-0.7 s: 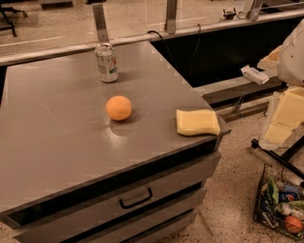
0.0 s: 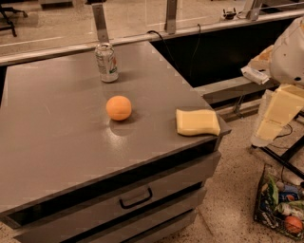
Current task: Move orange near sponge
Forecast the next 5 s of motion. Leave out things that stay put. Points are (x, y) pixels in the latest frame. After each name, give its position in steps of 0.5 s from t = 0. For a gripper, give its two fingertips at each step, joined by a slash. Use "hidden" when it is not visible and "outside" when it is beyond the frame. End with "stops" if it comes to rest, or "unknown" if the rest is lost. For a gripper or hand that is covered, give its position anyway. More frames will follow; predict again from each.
orange: (119, 108) (119, 108) (119, 108) (119, 108) (119, 108) (119, 108) (119, 108) (119, 108) (119, 110) (120, 110) (131, 103)
robot gripper: (258, 142)/(247, 67) (221, 121)/(214, 54) (183, 99)/(180, 41) (162, 97)/(159, 40) (147, 105)/(142, 49) (135, 114)/(129, 60) (128, 120)/(122, 71) (120, 125)/(115, 82) (116, 124)/(113, 93) (115, 120)/(114, 99) (125, 112)/(124, 91)

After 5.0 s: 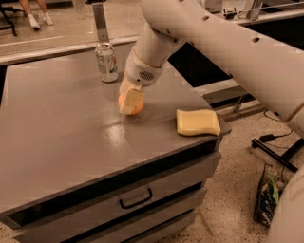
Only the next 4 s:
orange: (131, 103) (149, 95) (159, 94) (166, 98) (168, 100) (167, 101) stops
robot gripper: (125, 112)/(124, 91) (143, 103)/(142, 84) (153, 103)/(152, 84) (159, 106)/(158, 87) (161, 108)/(160, 89) (160, 111)/(160, 88) (160, 117)/(161, 84) (162, 119)/(166, 71) (165, 114)/(170, 64)

